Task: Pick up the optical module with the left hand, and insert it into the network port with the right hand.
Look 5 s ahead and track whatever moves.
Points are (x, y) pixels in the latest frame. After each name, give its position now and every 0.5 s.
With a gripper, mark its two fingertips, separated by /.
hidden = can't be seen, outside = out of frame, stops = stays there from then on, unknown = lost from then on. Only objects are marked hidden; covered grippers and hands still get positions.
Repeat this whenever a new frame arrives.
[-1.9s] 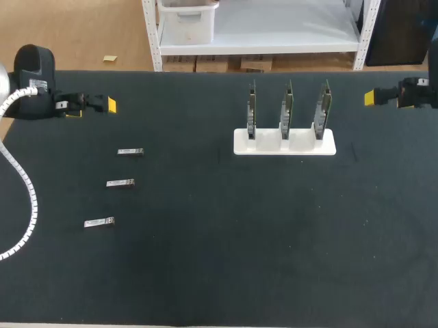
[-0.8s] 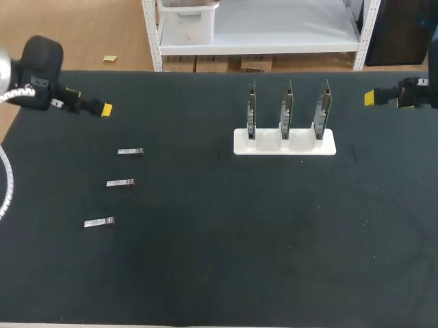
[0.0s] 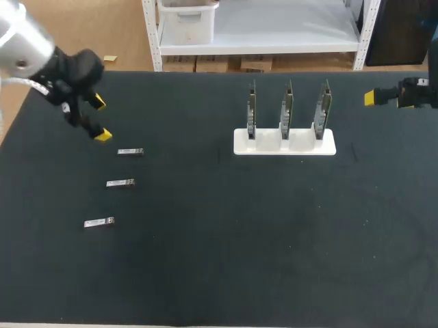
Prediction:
silver optical module: (131, 152) (131, 152) (131, 152) (131, 152) (130, 146) (127, 117) (125, 88) (128, 45) (153, 12) (190, 15) (221, 23)
robot's left gripper: (101, 107)/(106, 136) (116, 124)/(111, 153) (120, 133)/(117, 161) (121, 139)/(118, 166) (121, 143)/(120, 166) (123, 150)/(123, 154) (121, 127)/(122, 130) (117, 40)/(119, 42) (155, 12)/(157, 14) (194, 18)/(195, 22) (227, 36)/(227, 40)

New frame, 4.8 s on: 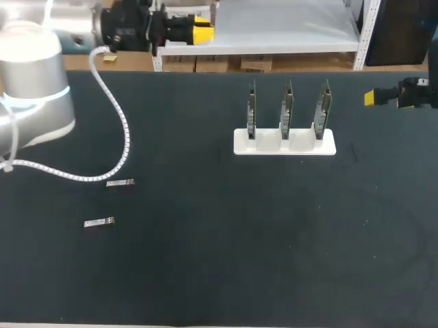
silver optical module: (213, 16) (232, 32) (251, 48) (259, 59) (257, 60) (257, 64) (256, 66) (255, 68) stops
robot's left gripper: (214, 28)/(214, 32) (240, 46)/(239, 50) (252, 58)/(252, 62) (258, 69)/(258, 72) (256, 70)/(256, 73) (256, 75)/(256, 78) (256, 79)/(256, 82) (254, 78)/(254, 81) stops
robot's right gripper: (368, 102)/(398, 104) (368, 102)/(398, 104) (368, 102)/(398, 104) (368, 102)/(398, 104) (368, 102)/(398, 104) (368, 102)/(398, 104) (368, 102)/(398, 104) (368, 102)/(398, 104) (368, 102)/(398, 104) (365, 95)/(396, 94) (342, 62)/(368, 44)

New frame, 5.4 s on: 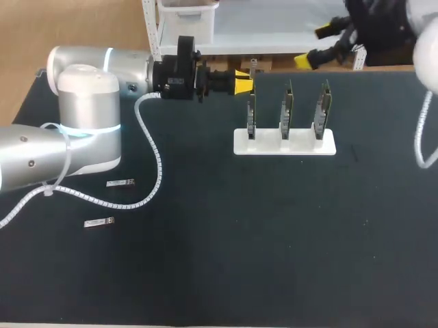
robot's right gripper: (300, 61)/(317, 35) (279, 74)/(282, 42) (268, 75)/(261, 51) (263, 69)/(256, 49) (262, 73)/(257, 51) (258, 76)/(256, 53) (255, 79)/(253, 56) (252, 78)/(250, 56) (251, 74)/(249, 61) (251, 68)/(251, 64) (253, 69)/(253, 65)

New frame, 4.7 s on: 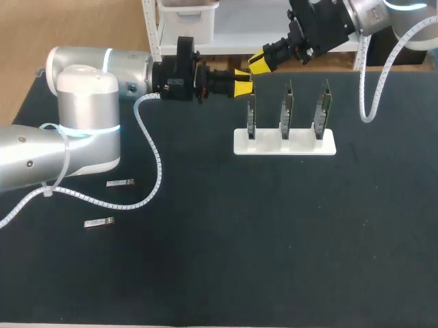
robot's left gripper: (251, 80)/(251, 86) (248, 73)/(249, 96) (239, 78)/(239, 102) (237, 86)/(237, 110) (236, 90)/(235, 113) stops

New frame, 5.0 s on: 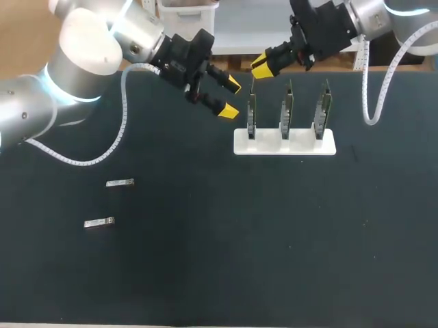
silver optical module: (253, 79) (253, 79) (252, 79) (251, 80) (251, 81) (251, 79) (252, 80) (253, 82) (253, 85) (253, 88) (253, 89)
robot's right gripper: (254, 73)/(253, 69) (253, 76)/(252, 72) (252, 72)/(251, 68) (253, 71)/(252, 67) (251, 74)/(251, 70) (250, 72)/(249, 68) (252, 72)/(251, 67) (252, 74)/(251, 70) (251, 78)/(251, 74) (251, 80)/(249, 69) (251, 82)/(249, 66)

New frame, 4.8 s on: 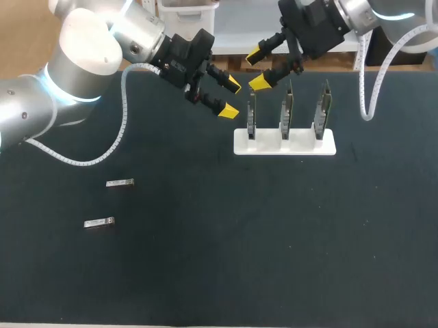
robot's right gripper: (252, 84)/(249, 62) (249, 81)/(248, 76) (249, 80)/(249, 80) (249, 84)/(249, 84) (250, 86)/(250, 86) (249, 86)/(249, 86) (252, 65)/(252, 65) (288, 69)/(288, 69) (301, 80)/(301, 80) (305, 83)/(304, 83) (306, 84)/(305, 84)

